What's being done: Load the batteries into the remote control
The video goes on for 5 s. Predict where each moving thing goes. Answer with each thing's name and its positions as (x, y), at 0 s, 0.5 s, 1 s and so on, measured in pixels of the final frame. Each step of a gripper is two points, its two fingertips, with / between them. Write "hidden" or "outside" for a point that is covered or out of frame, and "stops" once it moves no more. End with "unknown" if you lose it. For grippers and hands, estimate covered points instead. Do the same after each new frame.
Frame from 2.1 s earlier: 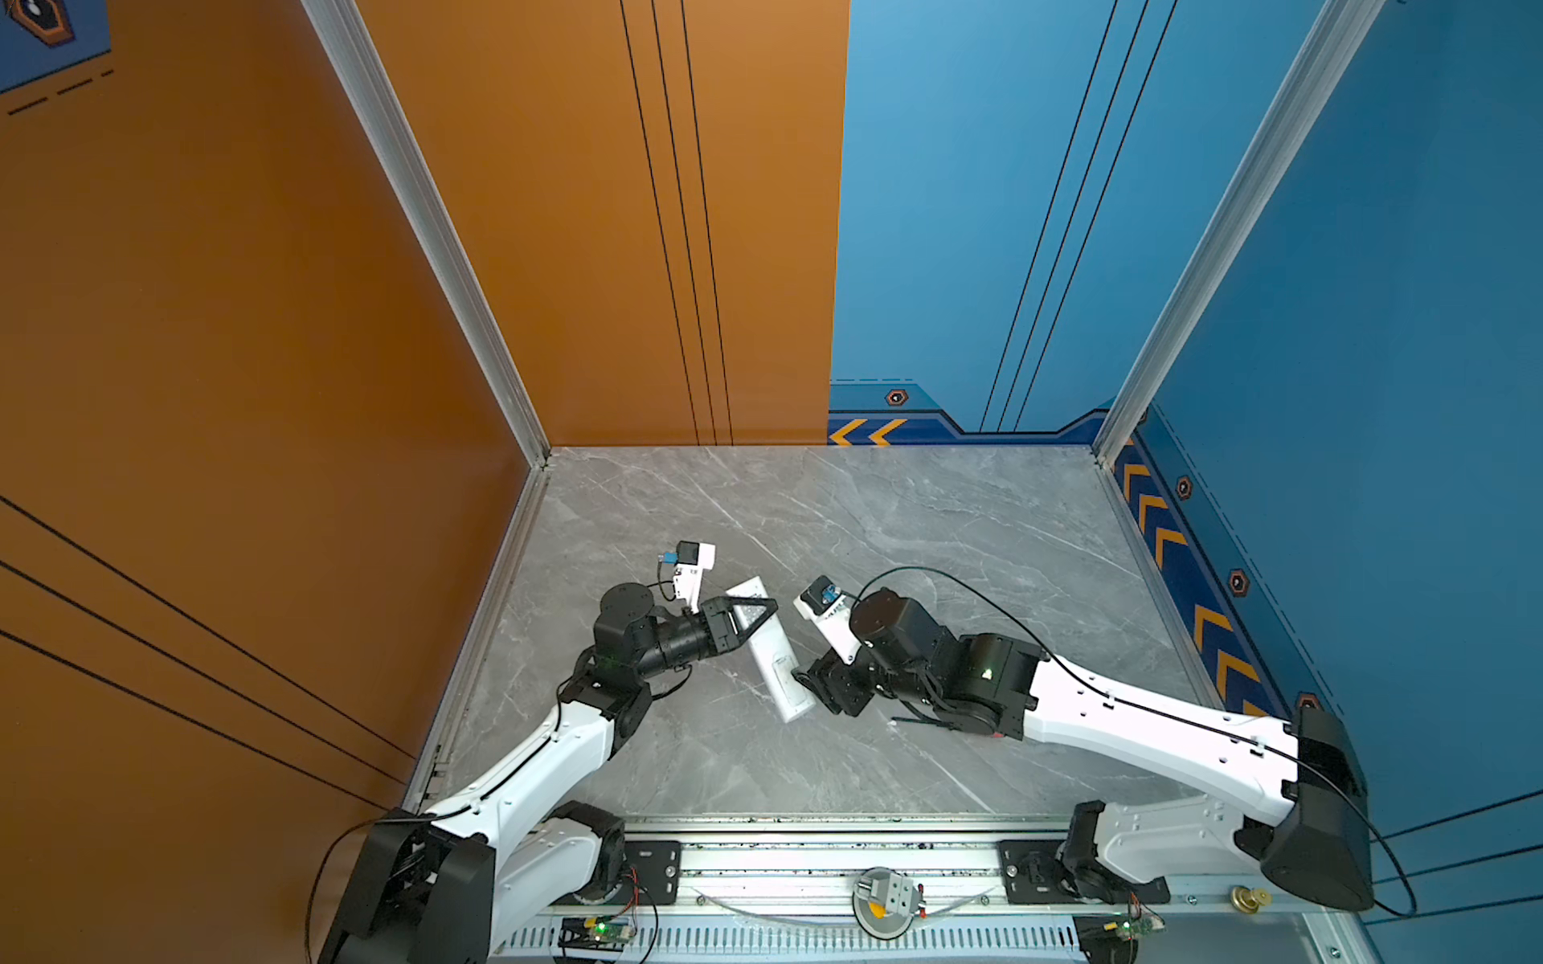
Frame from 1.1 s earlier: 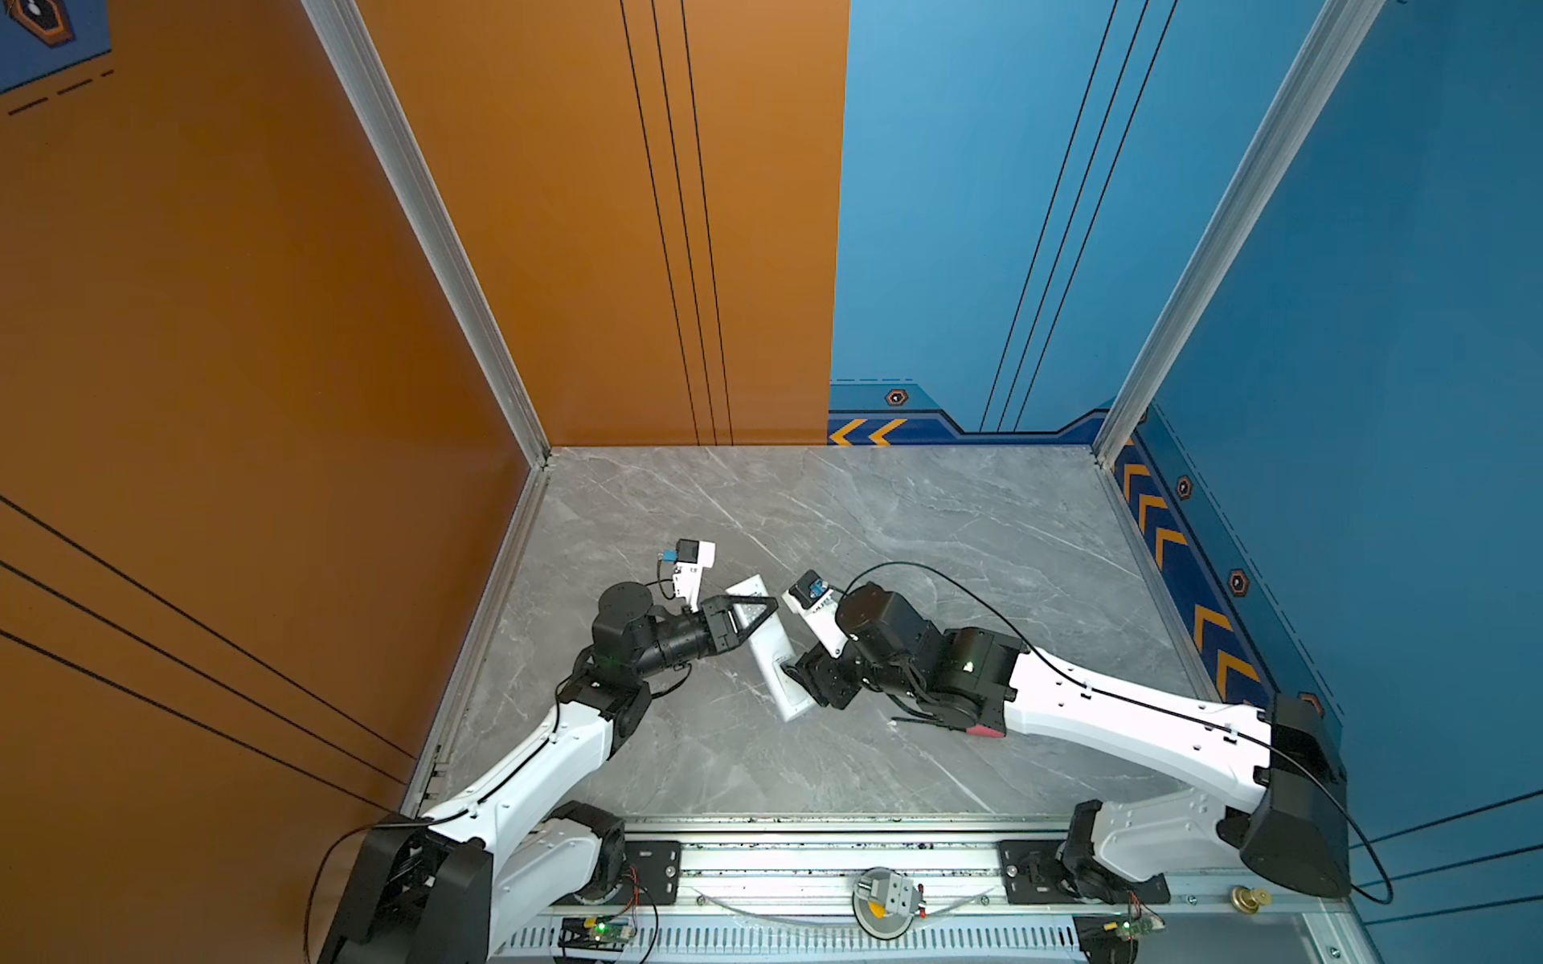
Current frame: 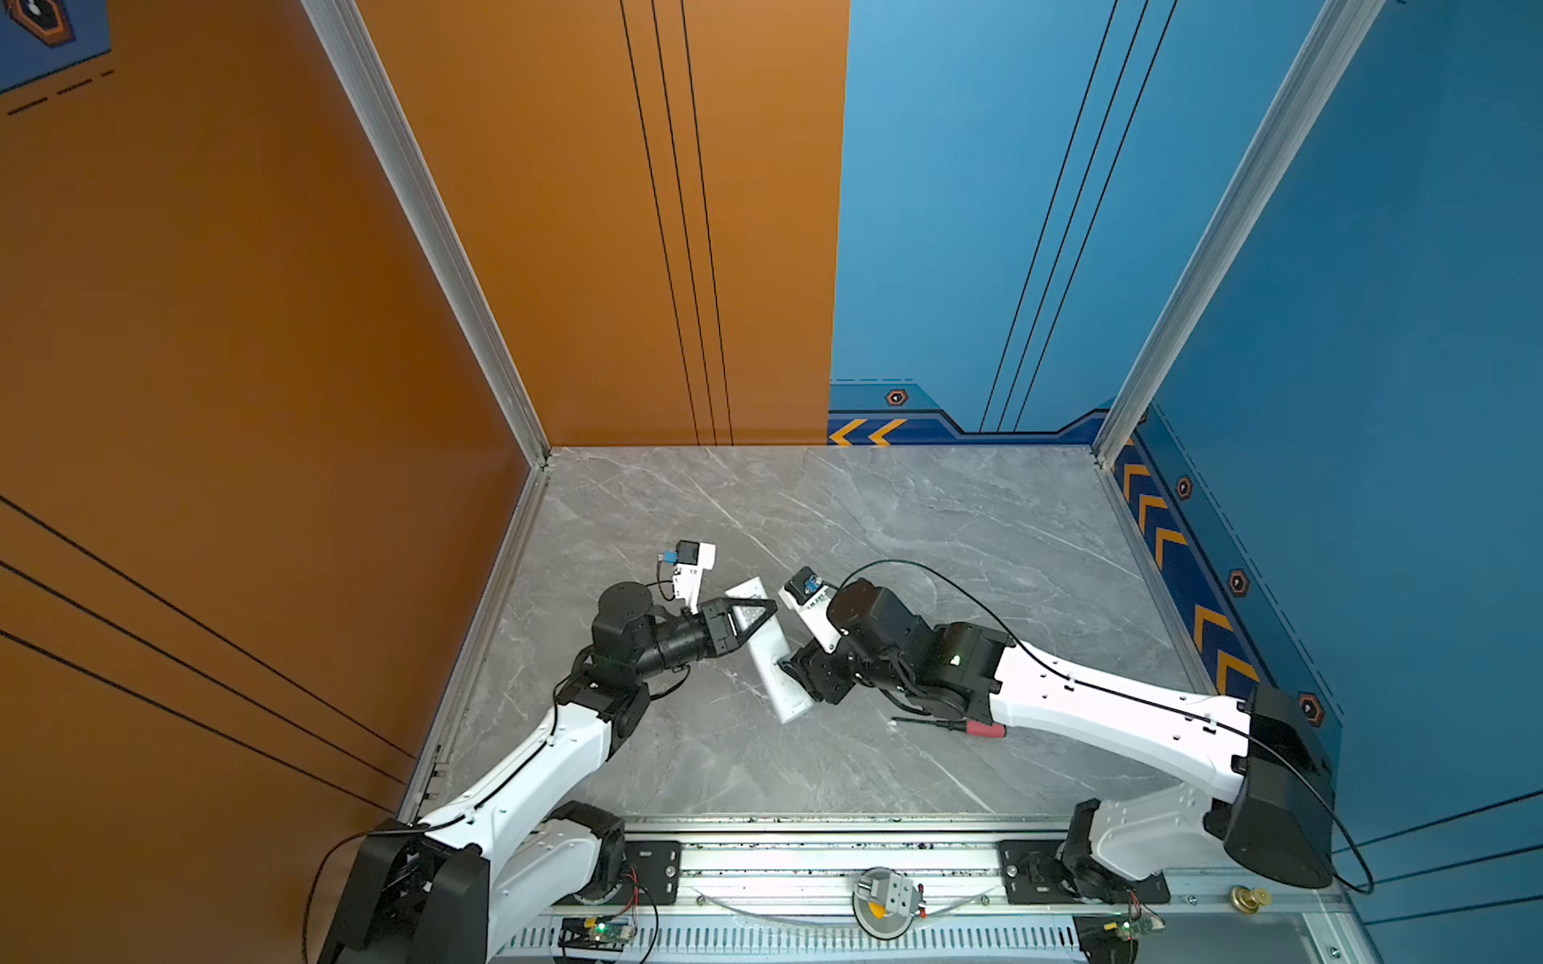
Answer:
white remote control: (769, 648) (767, 648) (763, 644) (755, 643) (744, 650) (736, 662) (735, 663) (735, 663) (735, 663) (738, 665) (754, 653)
robot's left gripper: (771, 608)/(775, 607) (766, 606)/(771, 605) (758, 601)/(763, 599) (752, 600)/(758, 597) (737, 614)/(745, 610) (729, 625)/(737, 620) (727, 626)/(736, 621) (728, 627)/(737, 622) (728, 627)/(737, 623) (721, 626)/(750, 611) (729, 607)/(758, 595)
robot's right gripper: (784, 661)/(814, 630) (778, 656)/(812, 622) (782, 657)/(822, 617) (780, 667)/(831, 621) (771, 679)/(823, 638) (747, 695)/(796, 658) (728, 712)/(774, 680) (727, 711)/(755, 692) (733, 710)/(753, 697) (735, 711)/(756, 697) (752, 694)/(771, 681)

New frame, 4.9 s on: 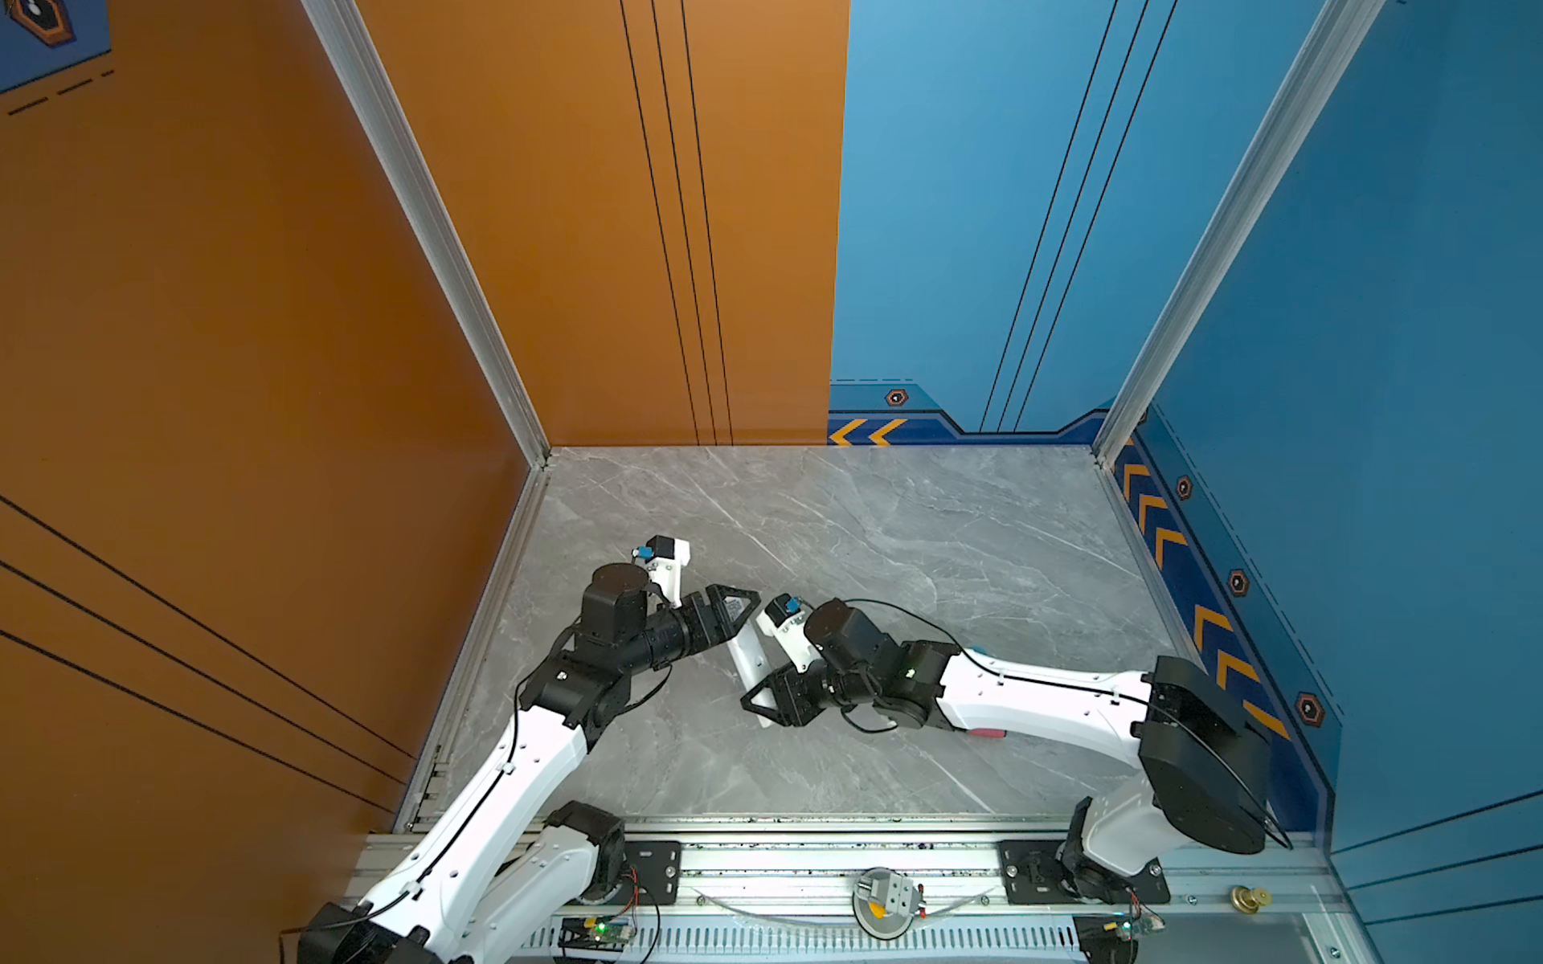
white remote control: (750, 658) (779, 627) (799, 621) (809, 612) (810, 613) (810, 617) (810, 617) (810, 617) (804, 617) (776, 617) (750, 619)
robot's left gripper: (728, 612)/(758, 598) (735, 583)/(766, 579) (748, 561)/(766, 578) (778, 572)/(790, 599) (801, 582)/(809, 611) (812, 588)/(817, 610) (813, 589)/(817, 608) (814, 590)/(819, 609) (807, 588)/(817, 604) (765, 585)/(786, 591) (740, 597)/(766, 598)
robot's right gripper: (748, 699)/(768, 686) (780, 672)/(796, 658) (800, 672)/(810, 654) (805, 665)/(811, 645) (807, 670)/(808, 648) (807, 675)/(808, 652) (807, 676)/(807, 653) (810, 683)/(812, 649) (813, 688)/(822, 639) (831, 679)/(850, 629) (839, 673)/(870, 625)

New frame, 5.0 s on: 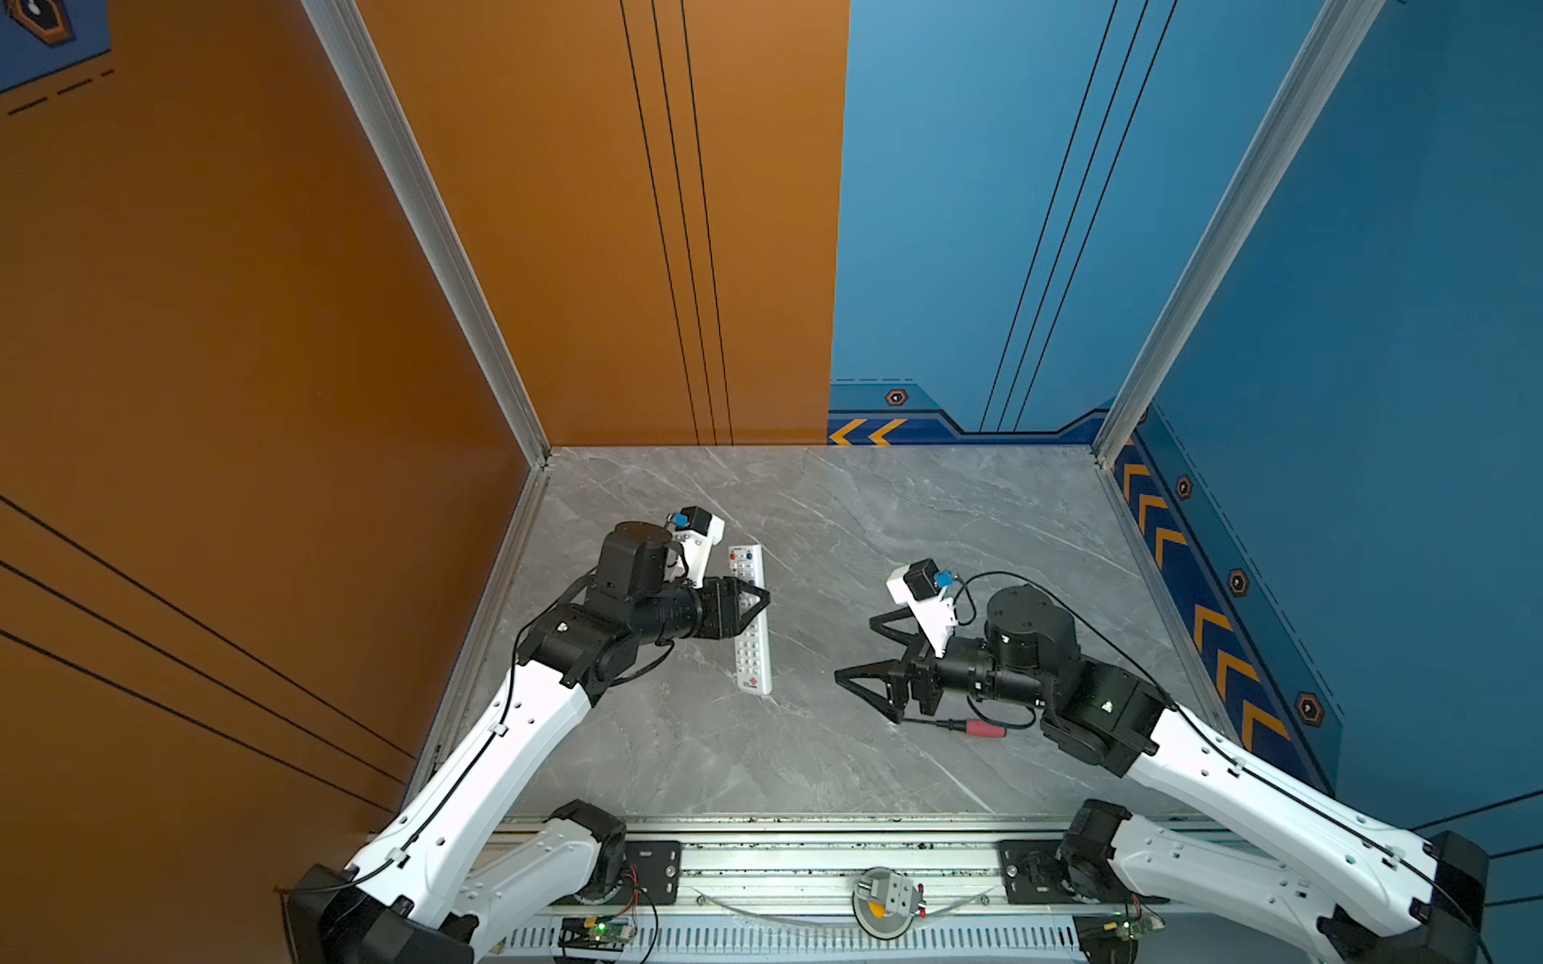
white remote control: (750, 619) (730, 612) (718, 626) (716, 641) (716, 656) stops
robot's left gripper: (740, 597)/(766, 598) (718, 594)/(748, 592) (705, 607)/(737, 606) (705, 621)/(735, 621) (706, 640)/(736, 640) (704, 643)/(733, 644) (704, 644)/(733, 645) (702, 643)/(734, 644) (686, 627)/(744, 627) (656, 621)/(718, 623) (591, 625)/(657, 615)
robot's right gripper: (839, 673)/(870, 625) (844, 668)/(881, 623) (837, 672)/(876, 626) (822, 690)/(861, 642) (831, 689)/(873, 641) (834, 688)/(875, 640) (836, 684)/(878, 637) (840, 684)/(882, 637) (852, 674)/(898, 629) (949, 598)/(1012, 588) (1024, 591)/(1092, 603)

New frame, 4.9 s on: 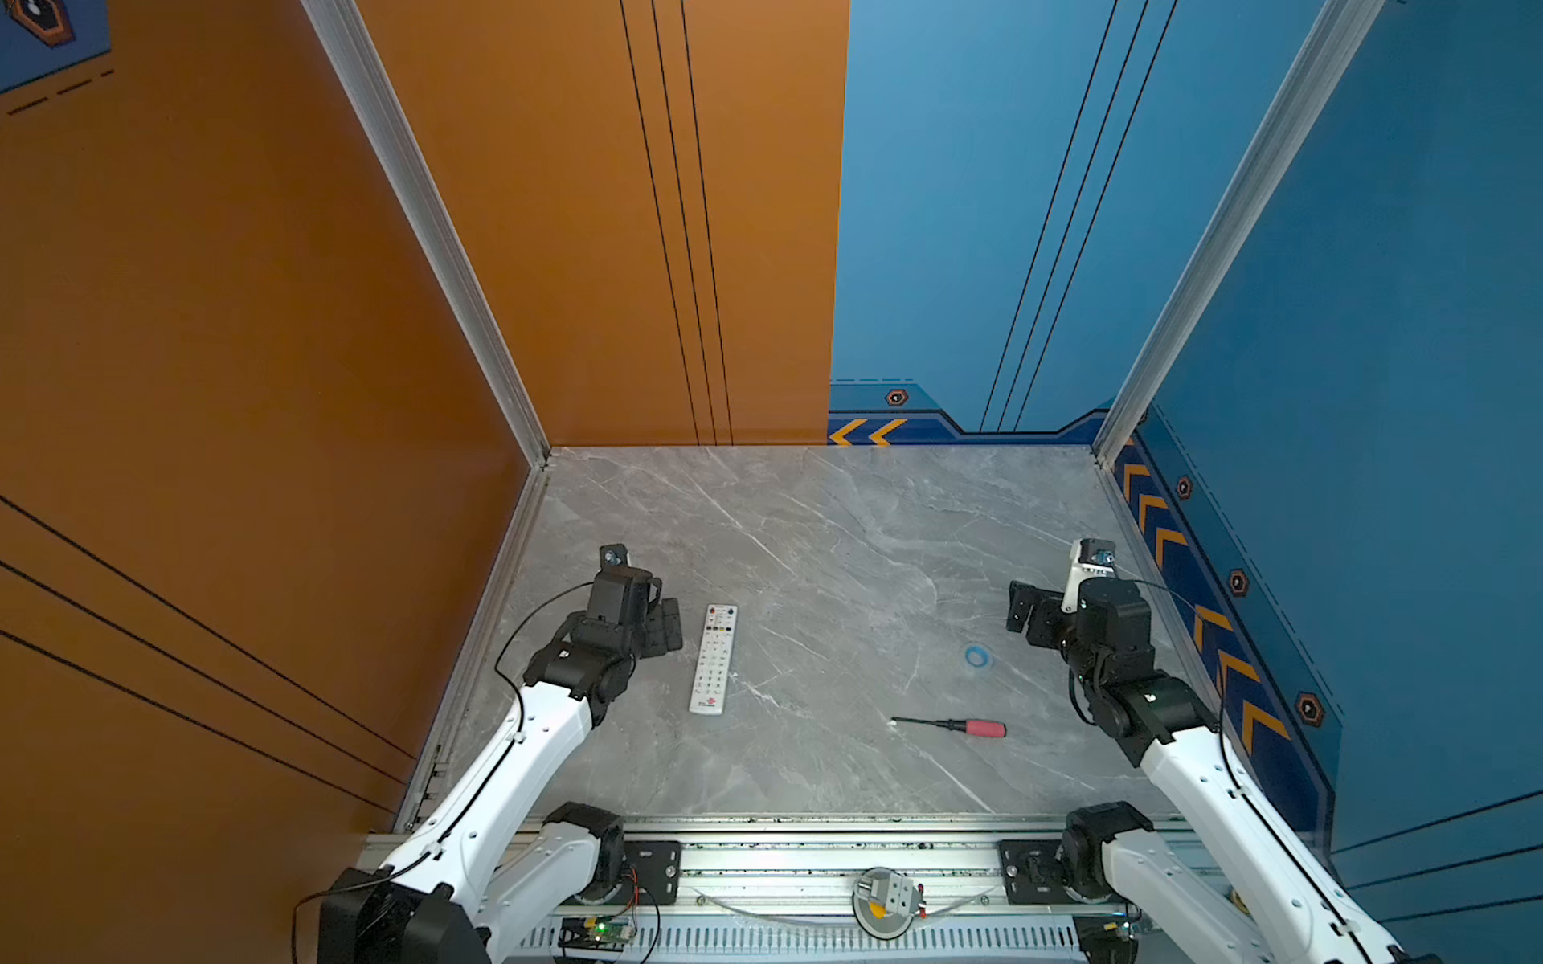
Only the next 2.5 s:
robot's left gripper: (602, 622)/(668, 613) (578, 616)/(643, 606) (589, 599)/(652, 594) (594, 585)/(654, 580) stops

